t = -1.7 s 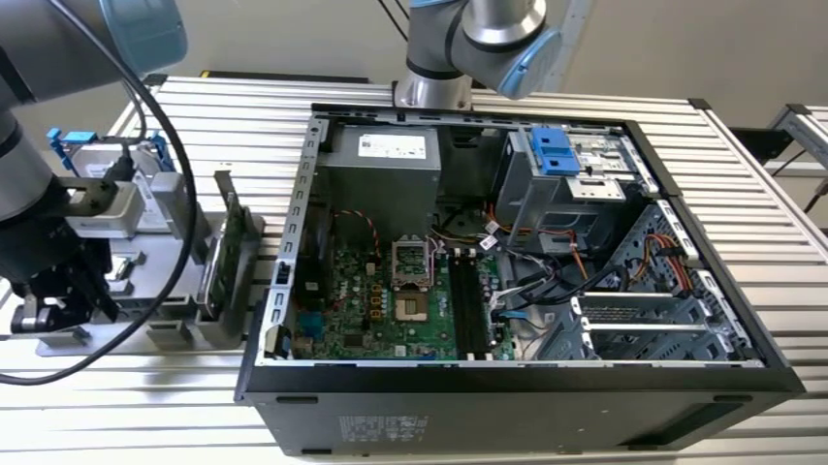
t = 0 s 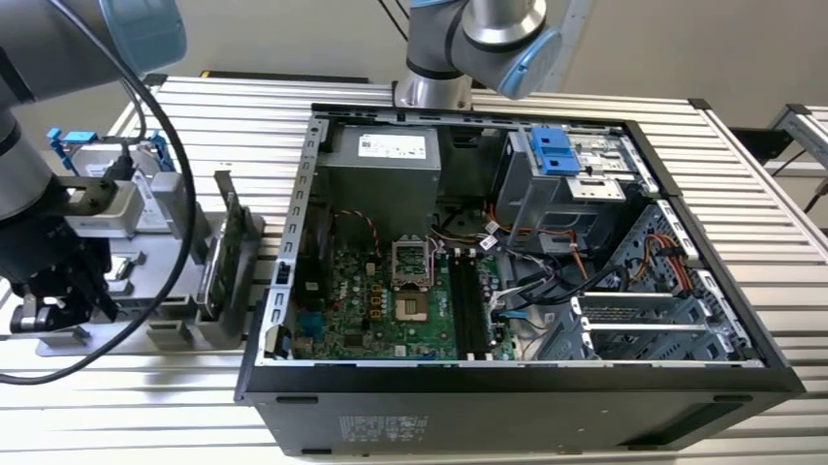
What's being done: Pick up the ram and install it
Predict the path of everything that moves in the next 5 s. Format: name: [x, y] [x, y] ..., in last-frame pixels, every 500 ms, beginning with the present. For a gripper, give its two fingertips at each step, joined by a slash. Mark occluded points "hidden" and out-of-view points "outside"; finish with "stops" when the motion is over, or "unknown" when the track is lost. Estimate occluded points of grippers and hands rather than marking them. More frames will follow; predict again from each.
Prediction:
RAM stick: [98, 311] [97, 310] [96, 309] [94, 307] [93, 305] [91, 304] [89, 302] [87, 300] [84, 298] stops
gripper: [109, 321]/[109, 321] [108, 320]/[108, 320] [106, 318]/[106, 318] [105, 317]/[105, 317] [103, 315]/[103, 315] [102, 313]/[102, 313] [99, 311]/[99, 311] [97, 309]/[97, 309] [95, 307]/[95, 307] stops

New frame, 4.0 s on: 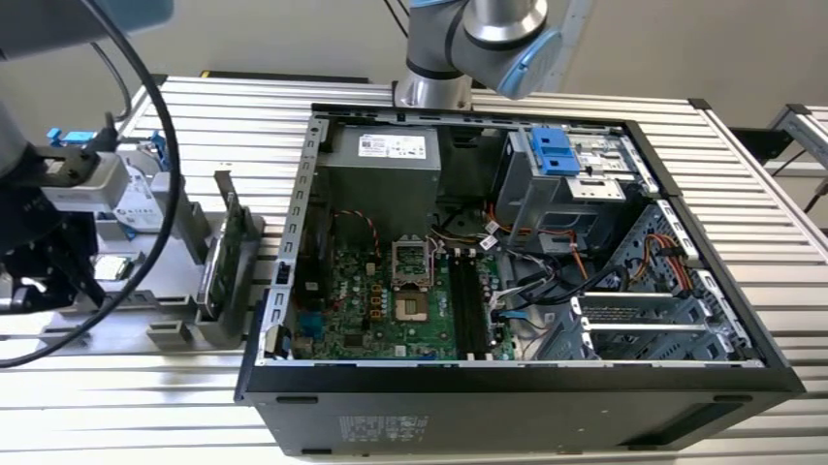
RAM stick: [84, 298] [82, 296] [80, 294] [78, 292] [76, 291] [74, 289] [71, 287] [70, 284] [68, 282] stops
gripper: [95, 307]/[95, 307] [93, 305]/[93, 305] [91, 303]/[91, 303] [89, 301]/[89, 301] [86, 298]/[86, 298] [84, 296]/[84, 296] [82, 294]/[82, 294] [81, 293]/[81, 293] [79, 292]/[79, 292] stops

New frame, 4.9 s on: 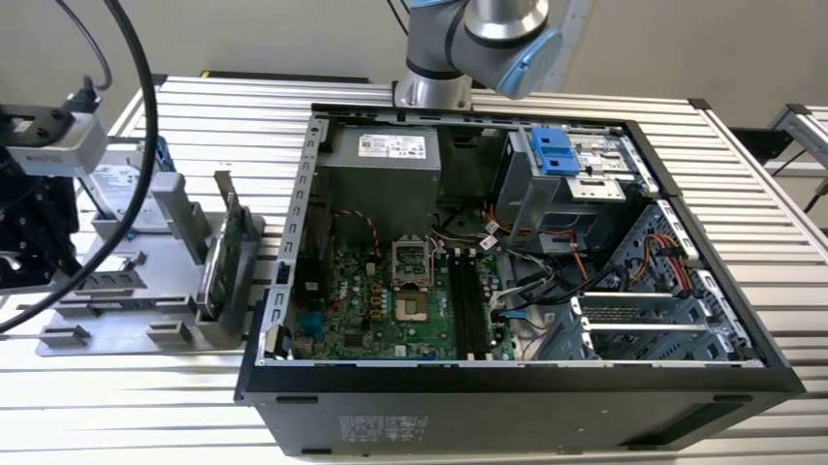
RAM stick: [65, 279] [63, 278] [61, 277] [60, 275] [58, 274] [57, 272] [55, 270] [53, 268] [51, 267] stops
gripper: [76, 288]/[76, 288] [75, 287]/[75, 287] [73, 285]/[73, 285] [71, 284]/[71, 284] [69, 282]/[69, 282] [68, 280]/[68, 280] [66, 279]/[66, 279] [64, 277]/[64, 277] [63, 276]/[63, 276] stops

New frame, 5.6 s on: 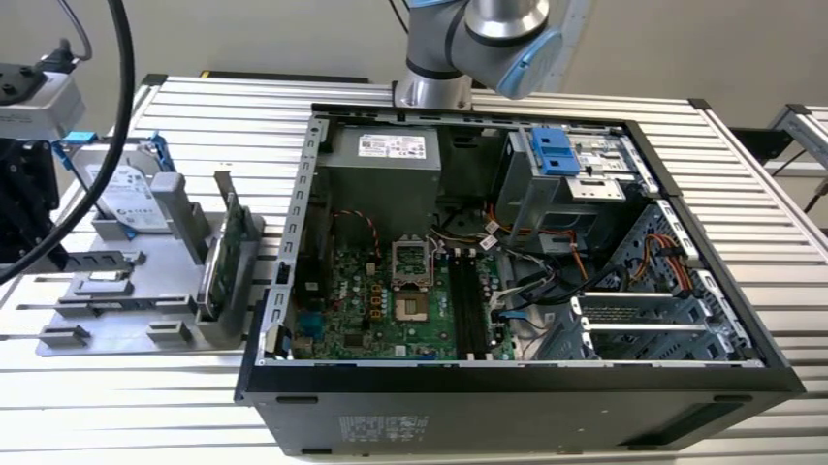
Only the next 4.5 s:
RAM stick: [45, 262] [43, 261] [40, 259] [39, 257] [37, 255] [35, 253] [34, 253] [32, 252] stops
gripper: [57, 270]/[57, 270] [55, 269]/[55, 269] [53, 267]/[53, 267] [51, 265]/[51, 265] [49, 264]/[49, 264] [48, 262]/[48, 262] [46, 261]/[46, 261] [44, 259]/[44, 259] stops

